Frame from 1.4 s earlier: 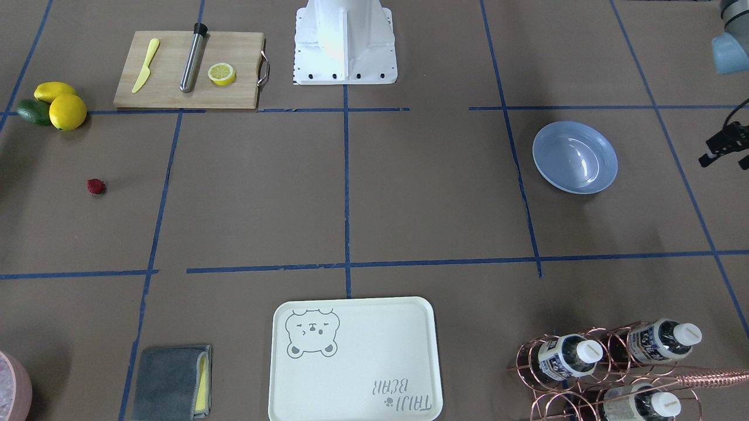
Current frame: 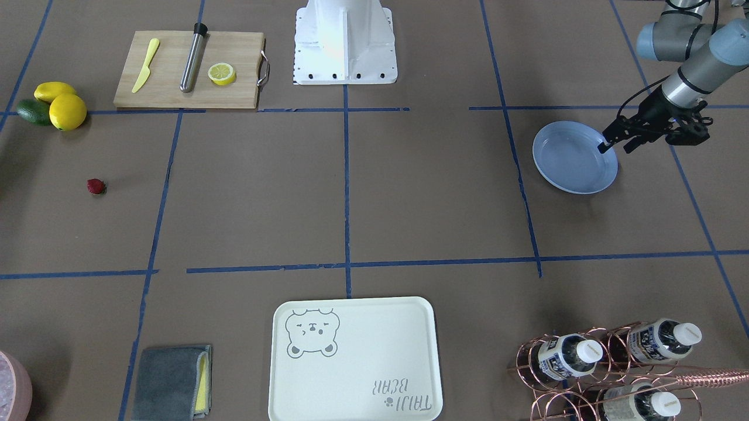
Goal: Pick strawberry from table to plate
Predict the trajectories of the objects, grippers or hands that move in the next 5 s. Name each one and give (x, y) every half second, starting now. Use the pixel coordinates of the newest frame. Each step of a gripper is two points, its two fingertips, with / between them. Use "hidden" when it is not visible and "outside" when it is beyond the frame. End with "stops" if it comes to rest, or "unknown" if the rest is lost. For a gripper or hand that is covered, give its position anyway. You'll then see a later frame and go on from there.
blue plate: (575, 157) (576, 157) (563, 151) (544, 143) (474, 163) (393, 177) (349, 175) (342, 173) stops
robot's left gripper: (622, 152)/(598, 151) (611, 155)/(601, 154) (603, 155)/(601, 155) (586, 136)/(584, 136) (525, 165)/(524, 165) (418, 168)/(416, 168) (384, 163)/(382, 163) (385, 163)/(380, 163) (404, 158)/(375, 161) (422, 146)/(385, 148) (460, 152)/(419, 156)
robot's right gripper: outside outside outside outside outside outside outside outside outside (43, 168)/outside (87, 175)/(43, 178)

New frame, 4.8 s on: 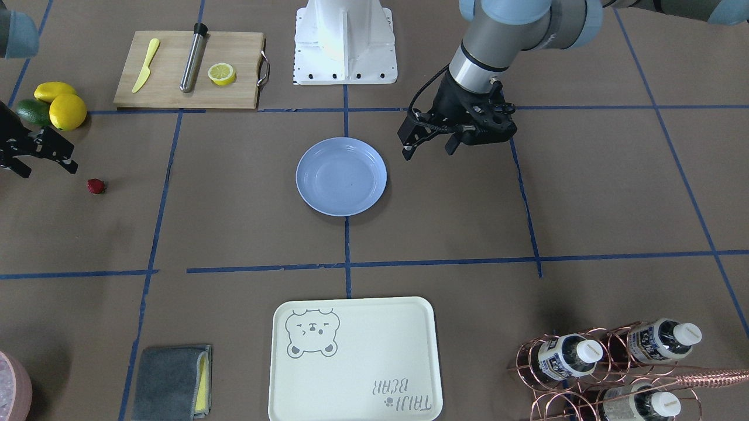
red strawberry: (96, 186) (96, 186) (96, 186) (96, 186) (96, 186) (101, 182) (142, 179) (218, 181) (268, 181) (296, 180) (324, 179)
robot's left gripper: (446, 152)/(407, 156) (479, 154)/(437, 158) (484, 156)/(443, 160) (485, 156)/(443, 161) (485, 156)/(444, 161) (488, 157)/(446, 162) (531, 171)/(485, 175) (611, 188)/(559, 188) (719, 205)/(658, 201) outside/(724, 204) outside/(731, 205)
robot's right gripper: (74, 172)/(29, 176) (104, 180)/(61, 183) (112, 183)/(70, 186) (114, 187)/(77, 190) (106, 188)/(88, 190) (106, 184)/(92, 186) (144, 188)/(129, 190) (242, 186)/(227, 187) (317, 192)/(302, 193) (345, 187)/(331, 189) (350, 181)/(337, 183)

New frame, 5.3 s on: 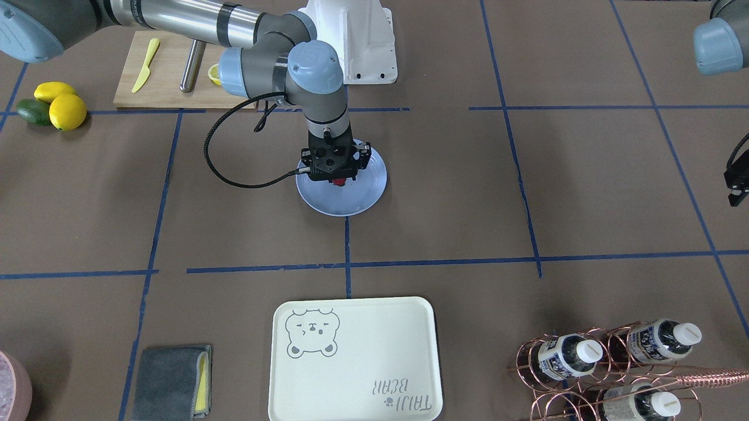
robot's left gripper: outside/(734, 203) outside/(741, 197) outside outside stops
robot's right gripper: (352, 182)/(335, 184) (359, 178)/(317, 181) (287, 175)/(236, 181) (124, 189)/(65, 202) outside outside outside outside stops

